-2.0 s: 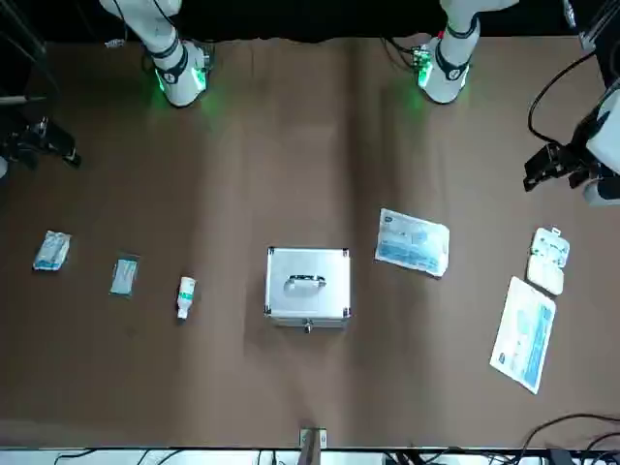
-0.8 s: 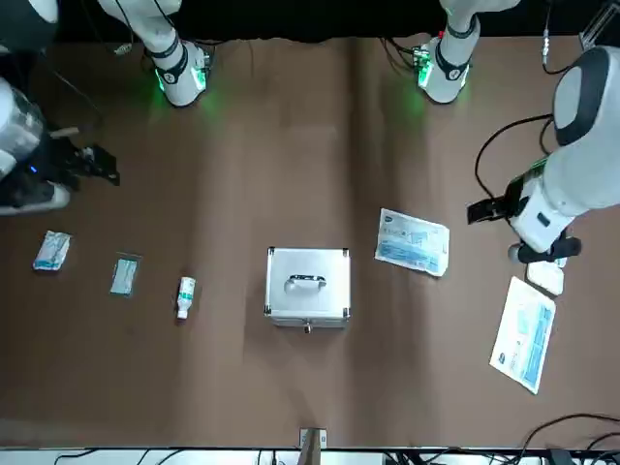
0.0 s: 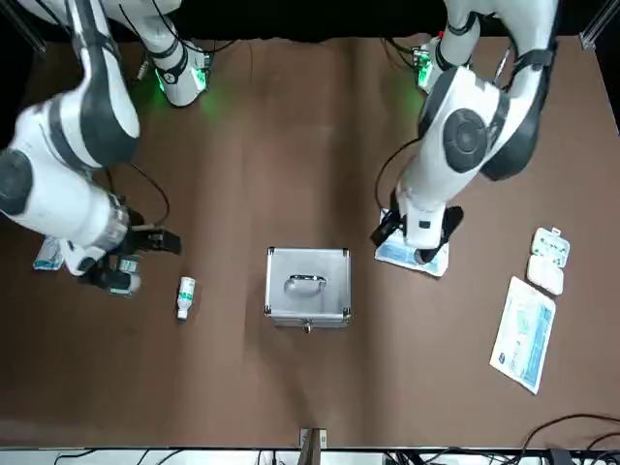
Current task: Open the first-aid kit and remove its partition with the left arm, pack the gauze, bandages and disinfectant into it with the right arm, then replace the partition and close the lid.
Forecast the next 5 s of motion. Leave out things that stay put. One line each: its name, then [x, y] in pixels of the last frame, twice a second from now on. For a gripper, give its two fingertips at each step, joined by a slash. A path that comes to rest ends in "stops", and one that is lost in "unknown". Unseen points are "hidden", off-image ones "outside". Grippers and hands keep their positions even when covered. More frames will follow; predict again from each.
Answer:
left gripper: [180, 253]/[179, 243] [188, 265]/[190, 256] [205, 289]/[204, 270] [222, 315]/[218, 284] [242, 334]/[236, 295] [264, 333]/[258, 295] [268, 331]/[262, 294] [270, 330]/[265, 294] stops
right gripper: [377, 246]/[372, 236] [346, 265]/[340, 258] [336, 273]/[332, 264] [327, 279]/[325, 268] [319, 285]/[318, 272] [314, 288]/[314, 273] [312, 292]/[313, 275] [312, 289]/[312, 274] [312, 286]/[312, 275] stops

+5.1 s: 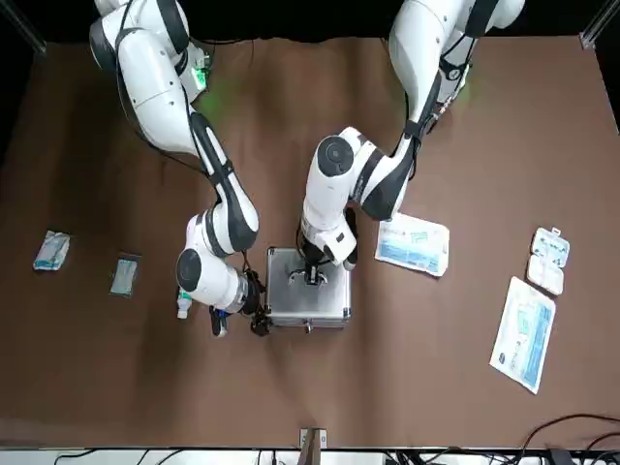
silver first-aid case: [308, 288] [308, 288] [308, 286] [308, 285] [308, 283] [308, 282] [308, 280] [308, 277] [308, 273] [308, 269] [308, 264]
right gripper: [312, 282]/[312, 276] [313, 281]/[313, 275] [312, 274]/[312, 268] [312, 266]/[312, 260] [311, 259]/[311, 253] [310, 250]/[310, 244] [309, 241]/[309, 235] [308, 233]/[308, 227] [311, 220]/[310, 213] [320, 203]/[318, 195] [329, 186]/[326, 176]

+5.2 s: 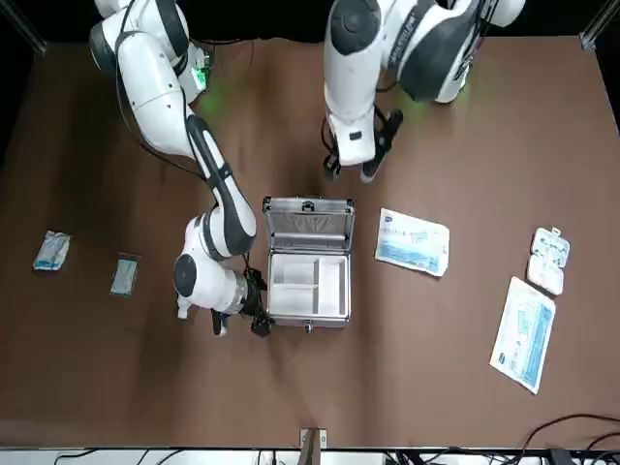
left gripper: [274, 325]/[268, 288] [274, 325]/[268, 288] [273, 325]/[267, 287] [264, 322]/[255, 283] [233, 314]/[217, 282] [178, 295]/[170, 278] [151, 287]/[151, 279] [159, 287]/[159, 278] [169, 288]/[169, 278] [174, 292]/[174, 283] [180, 295]/[180, 285]
right gripper: [332, 179]/[329, 169] [328, 216]/[323, 206] [322, 256]/[315, 247] [316, 282]/[309, 272] [315, 292]/[307, 281] [315, 293]/[307, 281] [314, 290]/[307, 279] [313, 284]/[305, 273] [313, 279]/[303, 270] [314, 276]/[301, 269] [314, 274]/[300, 268]

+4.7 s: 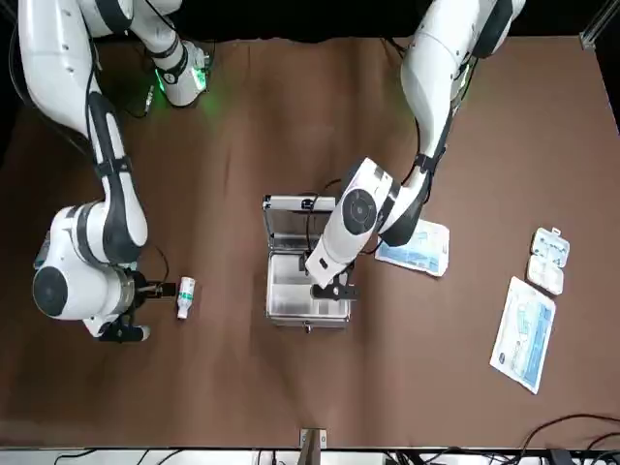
white partition tray: [308, 286] [308, 286] [308, 286] [308, 286] [308, 286] [308, 286] [308, 286] [308, 286] [308, 285] [308, 287] [339, 303]
left gripper: [176, 294]/[176, 285] [183, 295]/[183, 286] [187, 295]/[187, 286] [183, 293]/[192, 287] stops
right gripper: [314, 275]/[300, 268] [314, 274]/[300, 268] [317, 273]/[302, 267] [320, 273]/[307, 269] [320, 273]/[310, 270] [319, 272]/[313, 270] [319, 271]/[314, 270] [319, 271]/[314, 270] [319, 270]/[314, 269] [319, 270]/[315, 269] [351, 287]/[346, 286]

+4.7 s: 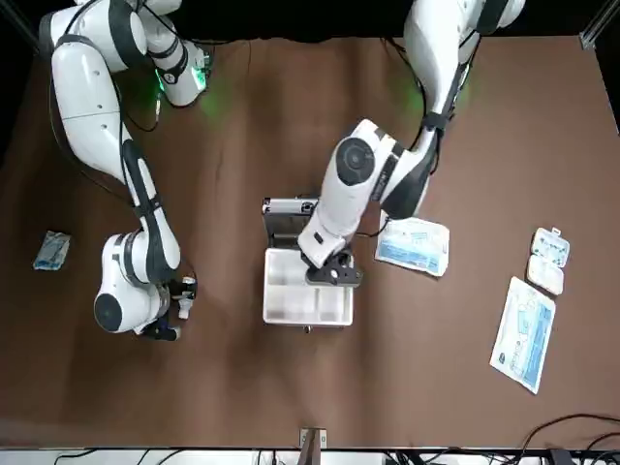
white partition tray: [308, 288] [355, 310] [402, 333] [405, 348] stops
white disinfectant bottle: [186, 296] [186, 295] [186, 293] [216, 283] [259, 280] [283, 281] [282, 285] [295, 288] stops
left gripper: [179, 289]/[195, 291] [179, 287]/[195, 289] [178, 286]/[196, 288] [210, 273]/[227, 277] [253, 267]/[269, 271] [279, 266]/[294, 270] [278, 270]/[294, 274] [276, 274]/[297, 277] [237, 282]/[255, 280] [189, 292]/[201, 284] [154, 295]/[168, 292]
right gripper: [320, 270]/[315, 269] [366, 295]/[362, 294] [413, 319]/[408, 318] [417, 334]/[412, 333] [418, 335]/[414, 335] [416, 334]/[411, 333] [428, 314]/[421, 307] [452, 259]/[445, 247] [469, 248]/[463, 234] [484, 252]/[479, 237] [505, 243]/[501, 226]

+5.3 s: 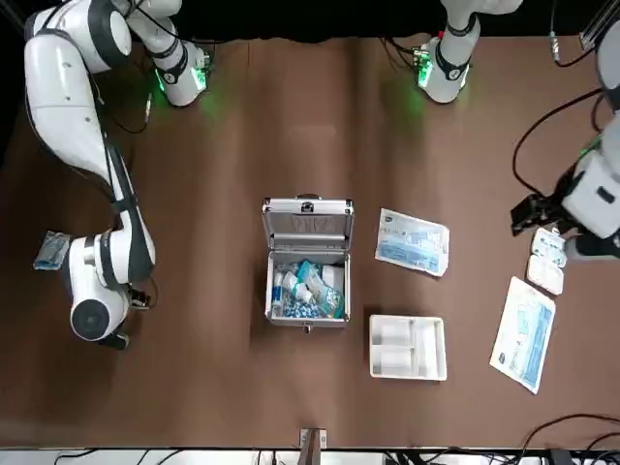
flat blue bandage packet: hidden hidden hidden hidden hidden hidden hidden [228, 263] [269, 268] [291, 274] [305, 280]
left gripper: [132, 295]/[148, 298] [124, 287]/[143, 288] [121, 284]/[139, 286] [121, 283]/[131, 285] [123, 283]/[128, 285] [126, 282]/[131, 284] [164, 275]/[169, 277] [229, 265]/[233, 262] [270, 268]/[272, 262] [293, 274]/[295, 267] [308, 281]/[312, 272]
right gripper: [514, 235]/[511, 218] [544, 229]/[542, 211] [537, 228]/[535, 210] [534, 228]/[534, 210] [530, 228]/[529, 210] stops

